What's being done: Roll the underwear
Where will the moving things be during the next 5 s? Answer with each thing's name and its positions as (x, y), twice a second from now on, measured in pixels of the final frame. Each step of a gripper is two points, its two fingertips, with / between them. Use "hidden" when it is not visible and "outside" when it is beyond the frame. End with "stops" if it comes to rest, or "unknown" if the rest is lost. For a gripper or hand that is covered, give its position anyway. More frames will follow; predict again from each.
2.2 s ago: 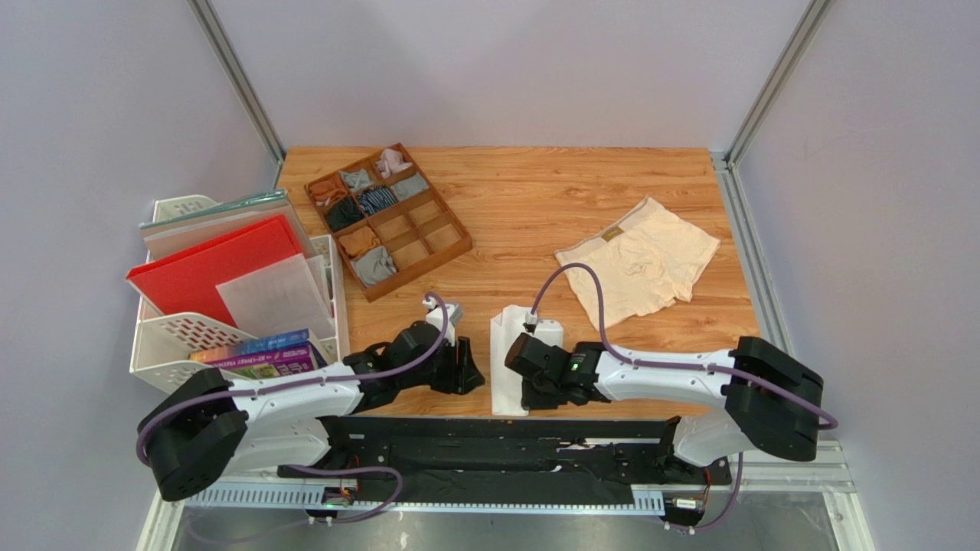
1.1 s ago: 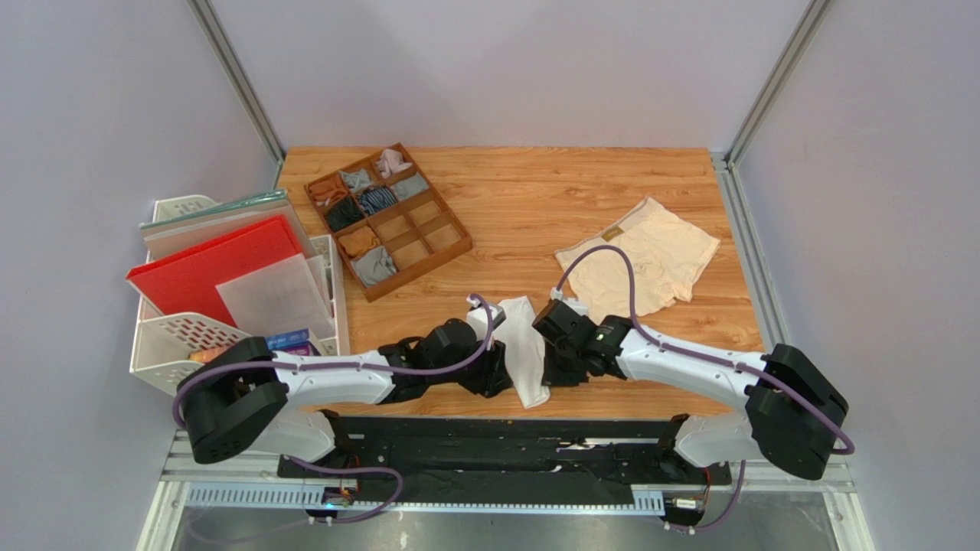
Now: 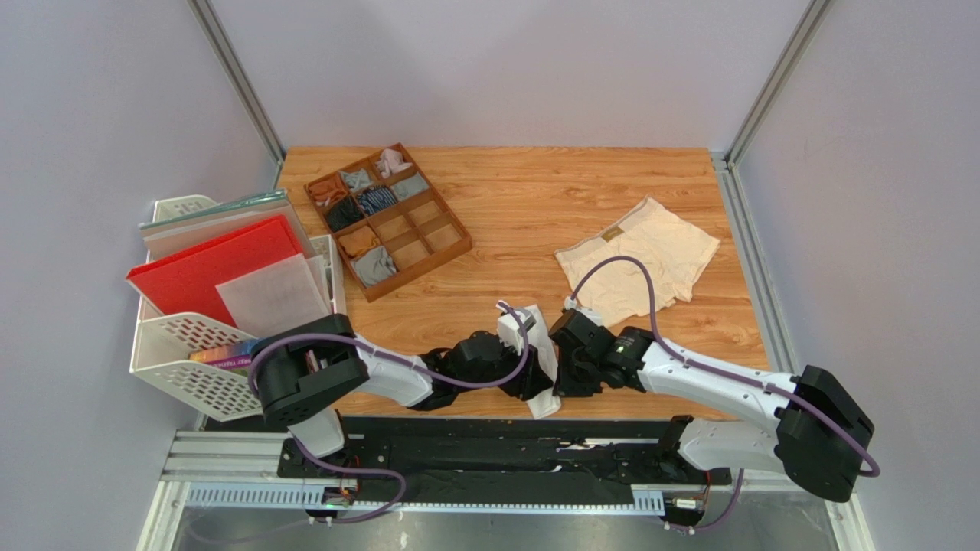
folded white underwear: (536, 360) (541, 361) (545, 363) (542, 350) (535, 345) (533, 341) (535, 337) (538, 335) (539, 334) (542, 335) (553, 336)
robot's left gripper: (539, 372)/(553, 382) (538, 372)/(552, 381) (546, 373)/(560, 382) (532, 354)/(549, 367) (534, 373)/(551, 389) (539, 373)/(558, 388) (549, 374)/(568, 387) (554, 373)/(566, 381) (562, 376)/(562, 376) (551, 375)/(552, 376) (528, 338)/(543, 345)
robot's right gripper: (558, 393)/(558, 393) (561, 393)/(561, 393) (562, 392)/(562, 392) (562, 376)/(562, 376) (557, 368)/(557, 368) (554, 366)/(554, 366) (557, 362)/(557, 362) (564, 358)/(564, 358) (565, 354)/(565, 354) (570, 356)/(570, 356) (577, 348)/(577, 348)

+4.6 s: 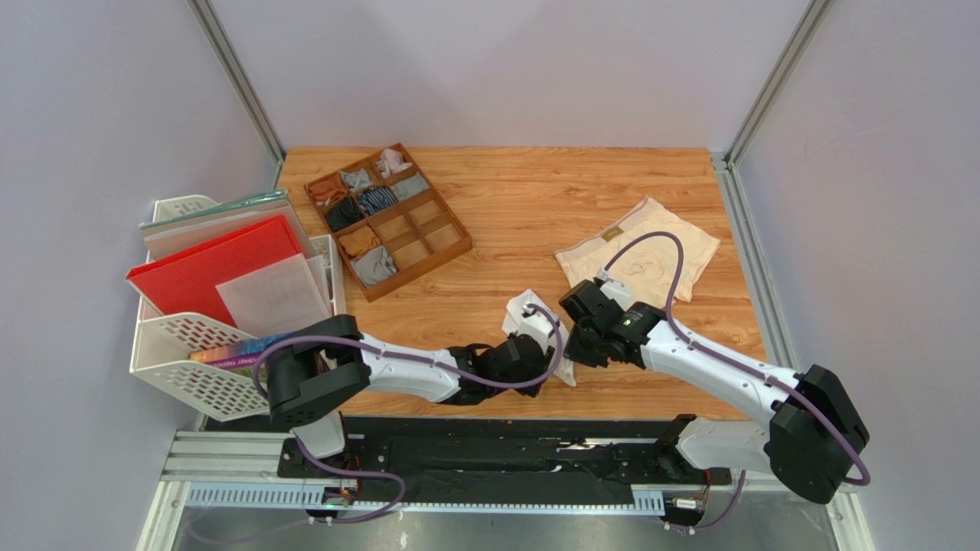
folded white underwear: (542, 335) (556, 337) (567, 337) stops
robot's left gripper: (536, 367)/(546, 373) (541, 333)/(555, 340) (545, 332)/(560, 339) (546, 330)/(561, 336) (548, 331)/(562, 337) (541, 330)/(556, 337) (525, 322)/(541, 329) (513, 321)/(530, 328) (527, 313)/(543, 320) (538, 311)/(554, 318) (537, 309)/(553, 315)
robot's right gripper: (571, 355)/(571, 355) (579, 349)/(579, 349) (584, 341)/(606, 349) (579, 359)/(611, 370) (580, 363)/(598, 373) (592, 371)/(592, 371) (606, 359)/(606, 359) (607, 347)/(607, 347) (601, 361)/(627, 363) (609, 370)/(632, 380) (609, 364)/(628, 375)

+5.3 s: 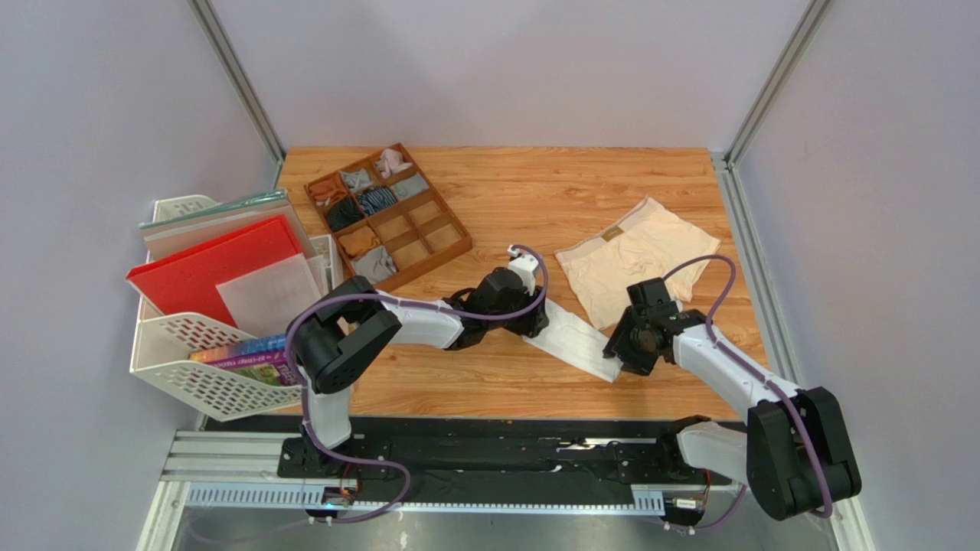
folded white underwear: (573, 340) (572, 339) (579, 345) (577, 345) (568, 344) (555, 343) (548, 343) (552, 345) (558, 347) stops
robot's left gripper: (533, 315)/(548, 321) (533, 317)/(548, 323) (525, 331)/(539, 336) (521, 318)/(537, 323) (509, 323)/(526, 329) (497, 329)/(514, 335) (485, 344)/(502, 350) (484, 339)/(500, 345) (483, 337)/(500, 343) (516, 338)/(532, 345) (527, 340)/(542, 346)
robot's right gripper: (606, 357)/(623, 367) (612, 355)/(612, 355) (625, 356)/(625, 356) (623, 345)/(623, 345) (609, 343)/(609, 343) (593, 347)/(593, 347) (572, 348)/(582, 349) (550, 349)/(560, 350) (576, 337)/(587, 341) (607, 346)/(615, 351) (598, 343)/(606, 346)

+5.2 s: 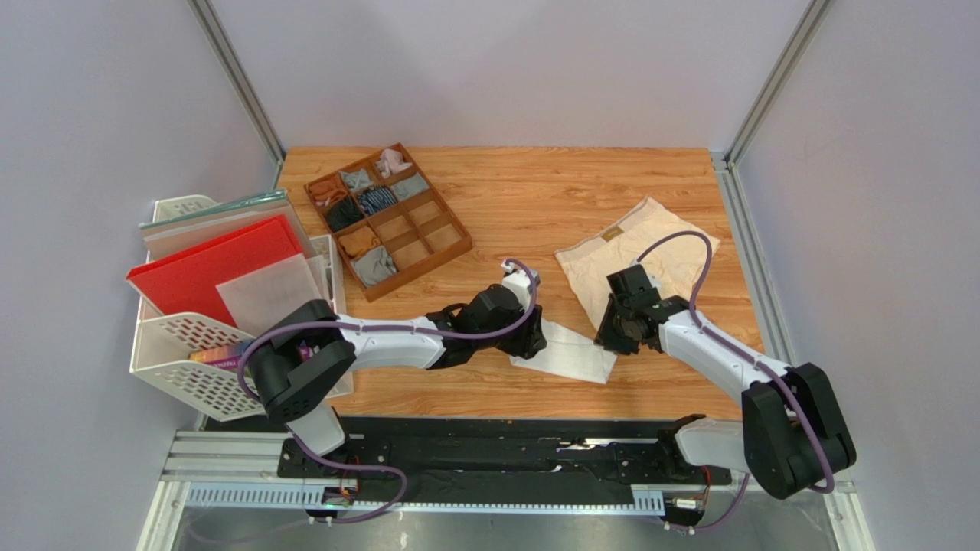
robot's left gripper: (531, 337)/(545, 343) (532, 338)/(546, 345) (535, 335)/(549, 342) (539, 340)/(549, 344) (544, 342)/(549, 344) (549, 344)/(549, 344) (552, 343)/(552, 343) (558, 335)/(558, 335) stops
robot's right gripper: (597, 342)/(605, 345) (598, 346)/(600, 346) (603, 339)/(603, 339) (605, 344)/(605, 344) (603, 348)/(603, 348) (601, 350)/(602, 351) (601, 347)/(608, 350) (600, 346)/(610, 350) (603, 345)/(619, 351) (599, 362)/(617, 371) (597, 362)/(605, 366)

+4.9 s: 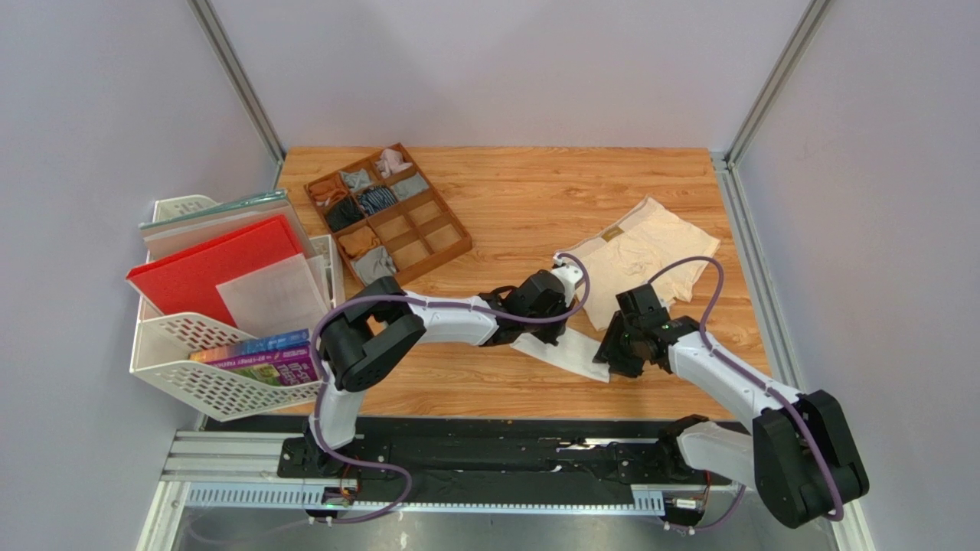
folded white underwear: (562, 352) (563, 351) (574, 345) (578, 341) (576, 342) (572, 345) (571, 345) (576, 344) stops
robot's left gripper: (564, 331)/(564, 331) (562, 328)/(568, 332) (544, 309)/(559, 317) (521, 322)/(538, 328) (538, 331)/(539, 331) (540, 331)/(540, 331) (537, 334)/(537, 334) stops
robot's right gripper: (595, 361)/(608, 368) (603, 363)/(603, 363) (622, 349)/(622, 349) (622, 345)/(622, 345) (617, 343)/(617, 343) (600, 343)/(600, 343) (602, 342)/(602, 342) (614, 350)/(614, 350) (617, 350)/(618, 350) (610, 331)/(624, 334) (567, 331)/(577, 332)

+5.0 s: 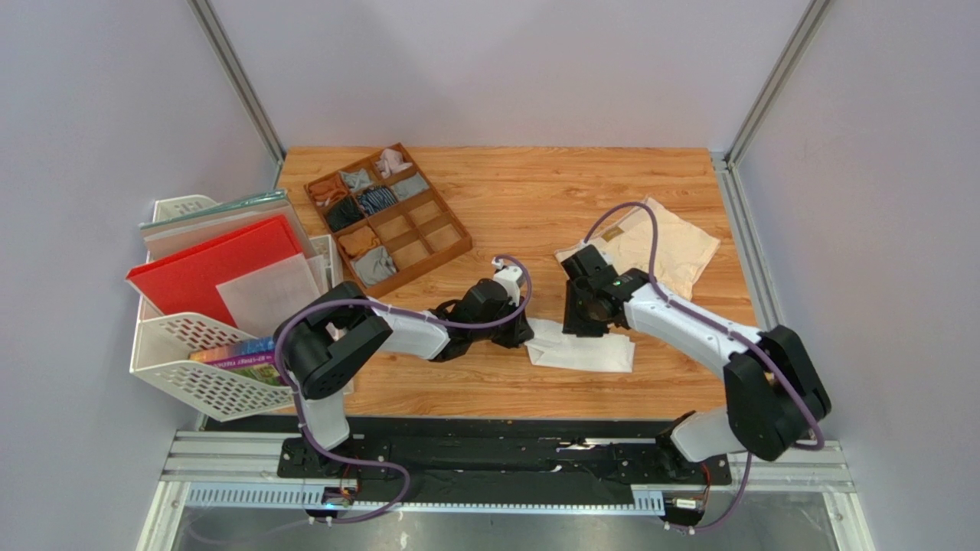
folded white underwear: (580, 346) (580, 346) (580, 346) (580, 344) (579, 346) (577, 347) (571, 351) (559, 352) (544, 352) stops
robot's left gripper: (532, 334)/(532, 334) (533, 335)/(533, 335) (532, 336)/(532, 336) (532, 336)/(532, 336) (531, 338)/(531, 338) (529, 340)/(529, 340) (524, 342)/(524, 342) (511, 346)/(511, 346) (500, 347)/(500, 347) (506, 341)/(506, 341) (523, 344)/(523, 344)
robot's right gripper: (567, 331)/(577, 332) (567, 334)/(576, 335) (574, 329)/(574, 329) (578, 323)/(578, 323) (581, 319)/(583, 319) (574, 313)/(578, 314) (549, 344)/(549, 344) (528, 349)/(528, 349) (510, 347)/(511, 347) (534, 345)/(536, 345) (547, 359)/(549, 359)

